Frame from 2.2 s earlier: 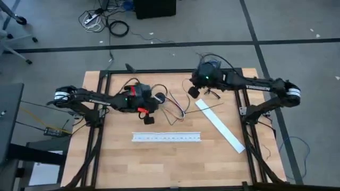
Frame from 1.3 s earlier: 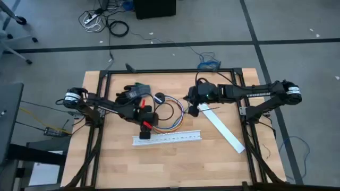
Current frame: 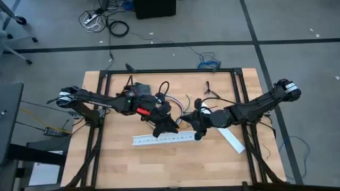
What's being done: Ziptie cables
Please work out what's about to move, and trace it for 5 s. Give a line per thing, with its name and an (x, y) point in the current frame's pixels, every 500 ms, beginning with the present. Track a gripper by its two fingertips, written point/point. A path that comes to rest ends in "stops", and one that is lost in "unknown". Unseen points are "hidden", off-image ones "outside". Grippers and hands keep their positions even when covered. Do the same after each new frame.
black zip tie: (183, 127) (185, 125) (186, 132) (185, 125) (183, 122) (180, 117) (174, 107) (153, 100) (144, 108) (151, 108) (157, 106)
left gripper: (178, 127)/(177, 132) (177, 127)/(176, 133) (178, 121)/(178, 126) (178, 120)/(178, 125) (180, 120)/(179, 124) (180, 120)/(179, 122) (175, 118)/(174, 119) (154, 110)/(155, 112) (143, 112)/(146, 114) (151, 115)/(153, 116) (158, 115)/(160, 117)
right gripper: (179, 117)/(180, 118) (182, 114)/(183, 116) (184, 125)/(184, 126) (180, 116)/(180, 117) (179, 115)/(179, 117) (178, 115)/(178, 117) (178, 109)/(178, 115) (176, 100)/(175, 110) (160, 101)/(159, 109) (157, 97)/(158, 106) (156, 95)/(157, 104)

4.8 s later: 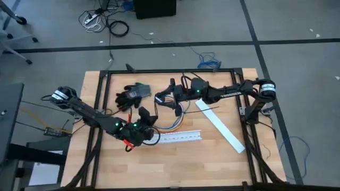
left gripper: (156, 116)/(158, 117) (159, 115)/(160, 116) (159, 115)/(160, 116) (155, 113)/(158, 115) (147, 107)/(152, 113) (138, 102)/(146, 111) (132, 97)/(140, 107) (131, 92)/(137, 100) (138, 94)/(141, 99) (145, 97)/(147, 102) (150, 98)/(151, 103)
right gripper: (156, 95)/(158, 104) (156, 94)/(158, 103) (157, 93)/(158, 100) (156, 96)/(158, 100) (158, 98)/(159, 101) (159, 100)/(159, 102) (160, 101)/(160, 103) (159, 101)/(159, 103) (151, 99)/(151, 101) stops

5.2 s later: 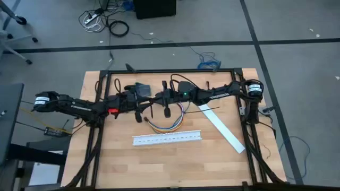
black zip tie: (151, 109) (153, 109) (154, 109) (154, 110) (154, 109) (154, 108) (150, 111) (146, 115) (141, 119) stops
left gripper: (151, 98)/(153, 103) (152, 98)/(153, 103) (152, 98)/(153, 103) (152, 100)/(153, 103) (152, 101)/(152, 102) (152, 100)/(152, 102) (149, 103)/(149, 105) (146, 107)/(146, 108) (143, 111)/(143, 112) stops
right gripper: (150, 100)/(150, 101) (151, 100)/(151, 102) (151, 101)/(151, 102) (151, 100)/(151, 102) (152, 99)/(152, 103) (155, 96)/(154, 106) (155, 101)/(155, 112) (155, 107)/(155, 118) (155, 113)/(156, 124) (156, 118)/(157, 129) (158, 122)/(159, 127)

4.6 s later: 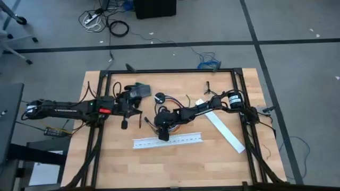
multicolored cable bundle: (168, 116) (168, 116) (169, 113) (168, 112) (168, 111) (167, 109) stops
black zip tie: (140, 119) (140, 119) (140, 119) (142, 119) (145, 118) (148, 117) (149, 117) stops
white slotted cable duct: (167, 141) (168, 140) (171, 135) stops
left gripper: (142, 111)/(142, 112) (142, 111)/(142, 112) (142, 111)/(142, 112) (144, 111)/(144, 112) (147, 111)/(147, 112) (150, 110)/(150, 112) (152, 110)/(152, 111) (152, 110)/(152, 112) (152, 111)/(152, 112) stops
right gripper: (156, 119)/(158, 130) (159, 123)/(159, 126) (163, 119)/(163, 122) (163, 117)/(163, 120) (160, 116)/(160, 118) (156, 114)/(157, 116) (154, 113)/(154, 115) stops

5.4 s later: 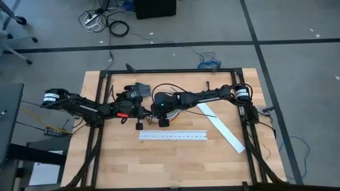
right gripper: (152, 112)/(152, 115) (152, 112)/(153, 114) (153, 112)/(153, 114) (153, 112)/(154, 114) (154, 112)/(154, 114) (153, 110)/(154, 112) (153, 110)/(153, 112) (153, 111)/(153, 113) (152, 111)/(153, 114) (152, 106)/(154, 112) (154, 102)/(156, 111)

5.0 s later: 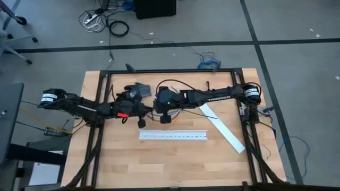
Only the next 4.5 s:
multicolored cable bundle: (166, 108) (166, 107) (166, 106) (166, 104) (166, 104) (165, 103) (164, 102) (163, 101) (154, 100) (151, 99)
black zip tie: (198, 114) (197, 114) (195, 115) (193, 114) (192, 113) (191, 112) (190, 112) (187, 112) (181, 109) (177, 109)
black zip tie: (152, 113) (151, 108) (152, 100) (151, 96) (151, 95) (150, 93) (147, 97) (149, 101) (142, 99) (139, 98)
left gripper: (154, 109)/(154, 110) (152, 107)/(152, 109) (151, 106)/(151, 108) (149, 105)/(149, 107) (149, 105)/(149, 106) (148, 105)/(148, 106) (146, 104)/(146, 105) (145, 102)/(146, 103) (137, 100)/(137, 101) (133, 99)/(134, 100)
right gripper: (154, 102)/(156, 111) (153, 101)/(154, 103) (154, 89)/(155, 91) (154, 83)/(155, 85) (154, 81)/(155, 83) (155, 79)/(155, 81) (161, 77)/(162, 83) (176, 74)/(178, 82) (184, 80)/(186, 88) (184, 92)/(186, 99)

